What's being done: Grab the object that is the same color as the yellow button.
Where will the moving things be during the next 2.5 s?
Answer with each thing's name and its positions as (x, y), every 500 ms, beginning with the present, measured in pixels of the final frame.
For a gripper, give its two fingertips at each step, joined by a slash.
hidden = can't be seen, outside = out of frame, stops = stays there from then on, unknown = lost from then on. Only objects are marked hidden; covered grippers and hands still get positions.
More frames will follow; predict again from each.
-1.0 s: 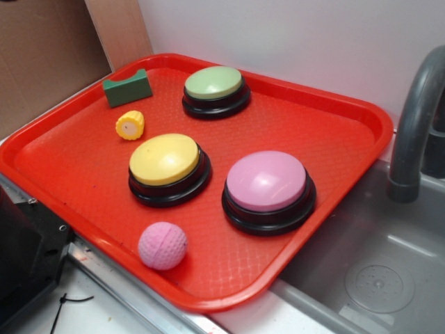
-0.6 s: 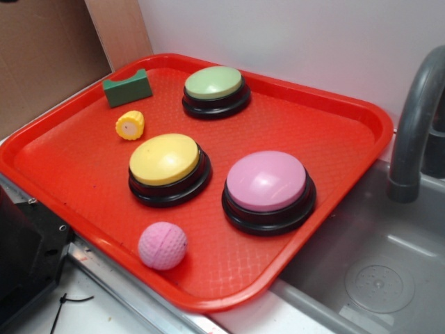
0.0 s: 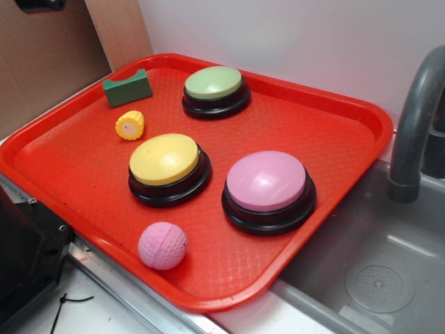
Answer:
yellow toy corn piece: (130, 125) (130, 125) (130, 125) (130, 125) (136, 126) (112, 105)
robot's right gripper: outside/(48, 9) (44, 59)/(100, 41) (95, 99)/(145, 86) (113, 127)/(160, 117) (126, 128)/(159, 121) (109, 109)/(142, 105)

